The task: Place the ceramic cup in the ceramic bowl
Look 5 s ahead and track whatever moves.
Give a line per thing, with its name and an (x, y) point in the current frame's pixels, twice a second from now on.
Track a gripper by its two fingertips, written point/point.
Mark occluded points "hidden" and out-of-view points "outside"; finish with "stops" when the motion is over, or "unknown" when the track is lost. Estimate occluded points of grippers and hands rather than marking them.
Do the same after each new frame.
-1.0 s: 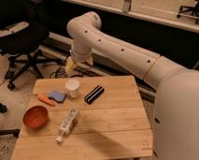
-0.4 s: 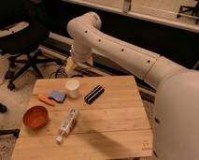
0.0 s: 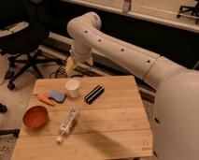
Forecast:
white ceramic cup: (73, 88) (73, 88) (73, 88) (73, 88) (73, 88) (73, 88) (73, 88) (67, 80) (50, 74) (41, 82) (37, 93)
robot's right gripper: (88, 66)/(67, 74) (88, 66)/(67, 74) (88, 66)/(67, 74) (88, 61)/(69, 69) (86, 65)/(69, 73) (86, 74)/(71, 81) (83, 83)/(73, 88) (73, 81)/(71, 82) (55, 70)/(55, 71) (41, 79)/(41, 80) (41, 90)/(40, 91)

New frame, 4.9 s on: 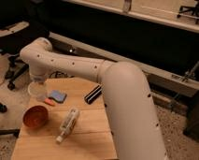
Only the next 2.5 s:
white ceramic cup: (38, 91) (34, 99) (33, 107) (34, 110) (33, 110) (33, 114)
robot's right gripper: (40, 88)/(40, 89) (38, 95)/(38, 96) (34, 103)/(34, 104) (34, 102)/(35, 112) (35, 95)/(35, 112) (37, 91)/(36, 109)

